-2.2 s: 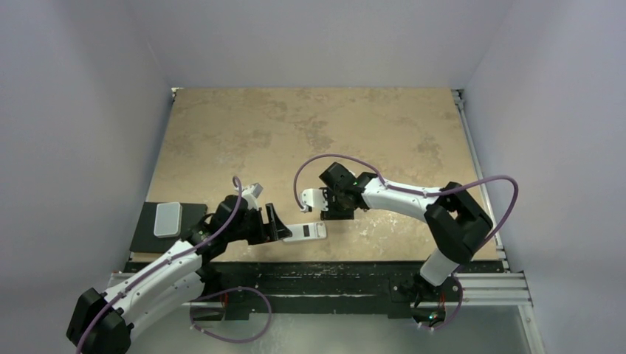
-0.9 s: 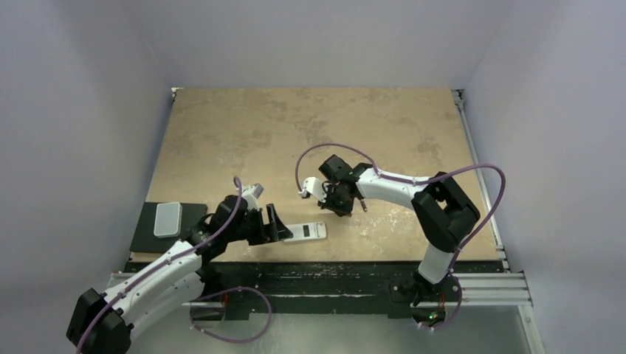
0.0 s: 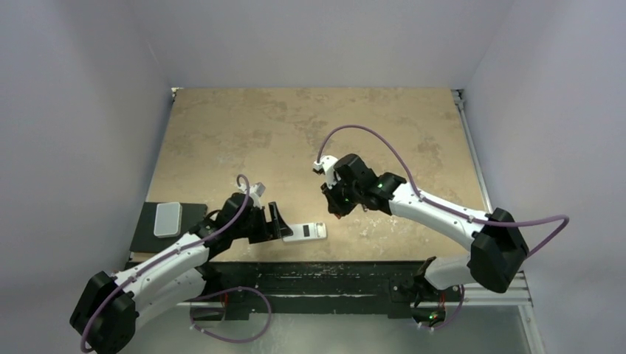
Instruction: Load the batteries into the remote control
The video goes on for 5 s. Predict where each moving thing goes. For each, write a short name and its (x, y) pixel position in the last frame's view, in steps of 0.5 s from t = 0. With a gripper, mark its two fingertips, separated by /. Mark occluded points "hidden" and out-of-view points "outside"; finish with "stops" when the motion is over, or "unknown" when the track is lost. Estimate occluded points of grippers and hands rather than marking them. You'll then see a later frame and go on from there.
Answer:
small red battery: (337, 214) (328, 229) (327, 235) (327, 235) (322, 227) stops
robot's left gripper: (274, 235)/(291, 232) (279, 217)/(298, 215) (289, 216)/(304, 215) (286, 226)/(301, 226) stops
robot's right gripper: (330, 209)/(332, 208) (323, 228)/(324, 227) (322, 226)/(324, 225) (323, 229)/(325, 228) (317, 220)/(319, 220) stops

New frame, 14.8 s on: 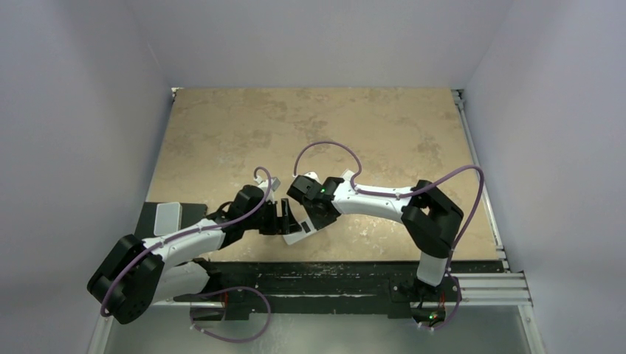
robot's left gripper: (284, 228)/(300, 228) (284, 228)/(300, 228) (284, 228)/(300, 228) (282, 229)/(299, 229) (279, 228)/(296, 228) (283, 222)/(300, 222) (283, 230)/(299, 230) (287, 233)/(303, 233) (296, 240)/(310, 241) (305, 244)/(319, 246) (300, 236)/(318, 239)

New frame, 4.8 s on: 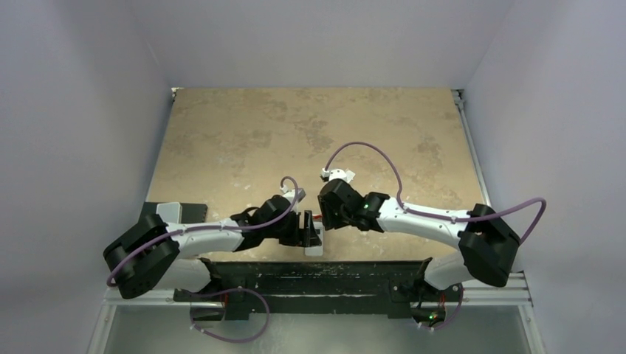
robot's left gripper: (304, 240)/(320, 242) (294, 227)/(308, 228) (300, 222)/(303, 222) (303, 221)/(305, 221) stops
robot's right gripper: (324, 222)/(334, 218) (320, 218)/(329, 216) (319, 217)/(328, 215) (318, 217)/(327, 215) stops

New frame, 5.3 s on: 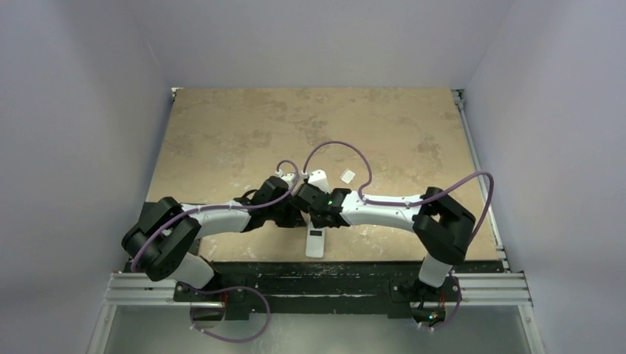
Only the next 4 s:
small dark battery: hidden hidden hidden (364, 205) (364, 205) (364, 205) (360, 205) (349, 205) (337, 207)
robot's left gripper: (304, 223)/(305, 223) (301, 225)/(302, 225) (294, 225)/(300, 225) (289, 226)/(302, 227) (282, 230)/(304, 230) (279, 236)/(302, 235) (280, 240)/(302, 239) (289, 255)/(311, 255) (302, 259)/(321, 258)
robot's right gripper: (320, 219)/(325, 217) (324, 211)/(334, 208) (348, 199)/(360, 197) (354, 197)/(367, 196) (357, 199)/(367, 198) (358, 200)/(365, 200) (359, 201)/(359, 201) (347, 199)/(347, 199) (334, 204)/(334, 204)

